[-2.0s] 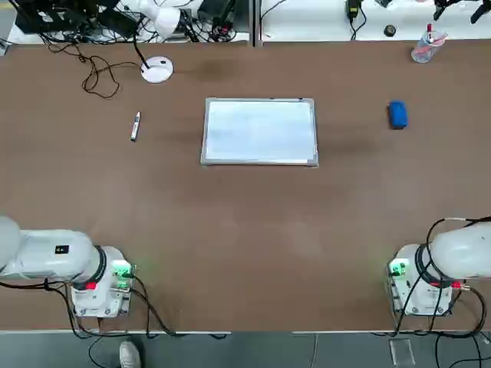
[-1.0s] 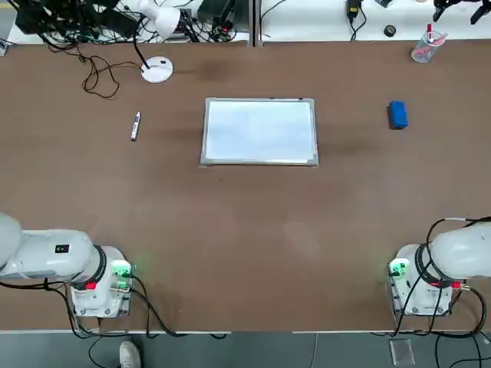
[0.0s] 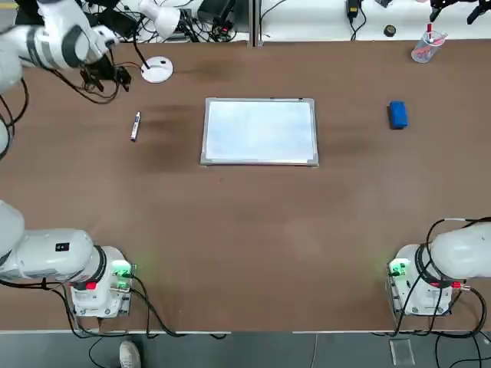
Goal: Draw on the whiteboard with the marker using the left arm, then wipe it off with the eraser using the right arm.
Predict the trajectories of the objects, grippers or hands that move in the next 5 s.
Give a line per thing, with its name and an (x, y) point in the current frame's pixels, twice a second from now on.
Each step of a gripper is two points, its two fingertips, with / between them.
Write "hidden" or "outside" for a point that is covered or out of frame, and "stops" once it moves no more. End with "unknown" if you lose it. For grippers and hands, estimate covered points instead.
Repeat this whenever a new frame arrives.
white marker pen: (136, 127) (136, 127) (136, 127) (136, 127) (136, 127) (137, 126) (142, 117) (163, 94) (202, 86) (233, 89) (262, 91)
left gripper: (101, 90)/(127, 90) (114, 111)/(137, 110) (124, 127)/(142, 127) (127, 130)/(141, 130) (131, 132)/(140, 131) (134, 130)/(141, 130) (138, 120)/(146, 120) (159, 95)/(167, 94) (199, 88)/(206, 84) (231, 91)/(237, 86) (261, 95)/(267, 89)

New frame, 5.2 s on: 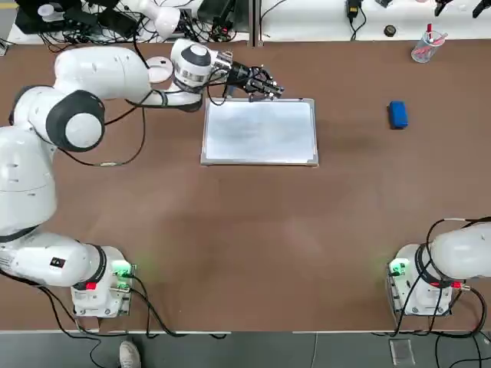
white marker pen: (274, 92) (283, 95) (288, 100) (290, 110) (293, 117) (291, 120) (289, 120) (288, 120) (284, 116) (281, 115) (278, 117)
left gripper: (273, 96)/(278, 90) (282, 97)/(286, 91) (289, 102)/(291, 95) (291, 112)/(293, 105) (293, 118)/(295, 112) (293, 121)/(294, 115) (291, 121)/(292, 114) (289, 120)/(291, 113) (285, 116)/(287, 109) (282, 116)/(284, 109) (279, 118)/(282, 111)
right gripper: (437, 15)/(474, 17) (433, 19)/(471, 20) (431, 21)/(469, 22) (432, 21)/(469, 22) (431, 21)/(468, 22) (429, 23)/(465, 23) (429, 25)/(464, 26) (428, 28)/(463, 29) stops

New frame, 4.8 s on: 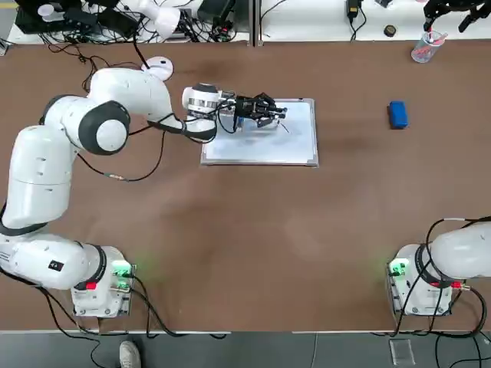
white marker pen: (280, 117) (276, 117) (271, 115) (267, 106) (262, 89) (238, 74) (199, 70) (164, 75) (145, 89) (140, 103) (141, 110)
left gripper: (281, 117)/(283, 110) (276, 118)/(279, 112) (272, 116)/(275, 110) (267, 107)/(271, 101) (261, 91)/(266, 86) (235, 76)/(241, 71) (196, 71)/(204, 68) (160, 76)/(169, 74) (141, 90)/(149, 90) (137, 105)/(145, 105) (137, 113)/(145, 113)
right gripper: (427, 30)/(461, 31) (427, 31)/(461, 32) (427, 31)/(461, 33) (426, 35)/(460, 36) (423, 44)/(456, 44) (430, 44)/(463, 42) (422, 51)/(452, 49) (414, 65)/(441, 63) (409, 83)/(434, 79) (407, 94)/(430, 89) (401, 98)/(424, 94)

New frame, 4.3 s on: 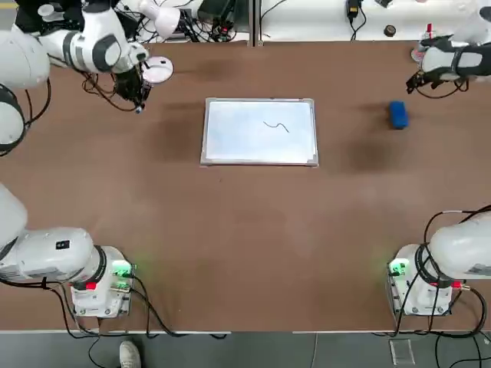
white marker pen: (140, 100) (141, 107) (141, 115) (141, 123) (140, 124) stops
blue eraser: (398, 114) (398, 114) (398, 114) (398, 114) (398, 114) (398, 114) (398, 114) (398, 114) (400, 114) (394, 112) (369, 108)
left gripper: (137, 102)/(145, 102) (137, 110)/(145, 110) (137, 118)/(146, 118) (137, 126)/(146, 126) (135, 127)/(147, 127) (132, 129)/(149, 129) (129, 128)/(150, 128) (121, 109)/(145, 109) (103, 70)/(130, 71) (78, 42)/(106, 40) (60, 35)/(88, 32)
right gripper: (409, 92)/(432, 87) (404, 97)/(426, 92) (398, 101)/(420, 97) (393, 106)/(414, 103) (392, 108)/(413, 106) (390, 111)/(412, 109) (390, 113)/(411, 112) (390, 113)/(410, 113) (392, 114)/(409, 113) (386, 111)/(402, 111) (361, 105)/(377, 105)

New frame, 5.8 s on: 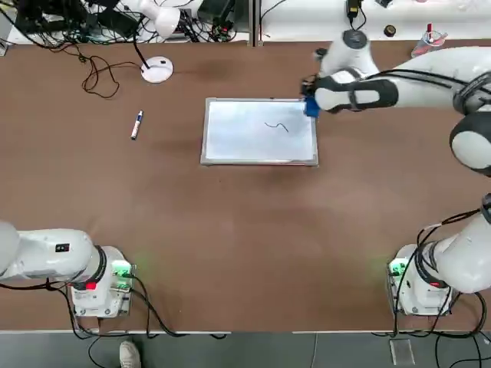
blue eraser: (311, 103) (298, 113) (294, 123) (293, 129) (291, 131) (288, 132) (279, 131) (269, 131) (268, 127) (273, 120) (278, 113)
left gripper: (51, 38)/(84, 37) (54, 43)/(89, 43) (57, 45)/(92, 46) stops
right gripper: (304, 99)/(320, 100) (290, 109)/(307, 111) (287, 119)/(303, 121) (285, 125)/(301, 127) (283, 127)/(299, 129) (280, 128)/(296, 131) (271, 126)/(287, 130) (262, 126)/(278, 131) (261, 122)/(277, 127) (266, 116)/(282, 120) (271, 109)/(287, 113)

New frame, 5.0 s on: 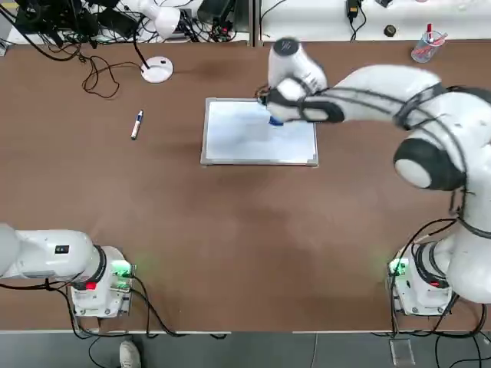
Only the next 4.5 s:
blue eraser: (278, 113) (291, 111) (295, 120) (295, 125) (291, 127) (280, 129) (268, 131) (274, 122) (291, 104) (308, 86)
right gripper: (271, 109)/(287, 113) (283, 107)/(299, 110) (287, 115)/(303, 118) (287, 120)/(303, 123) (283, 122)/(299, 125) (272, 124)/(289, 128) (261, 126)/(277, 131) (267, 117)/(283, 121) (283, 99)/(300, 102) (300, 81)/(317, 82)

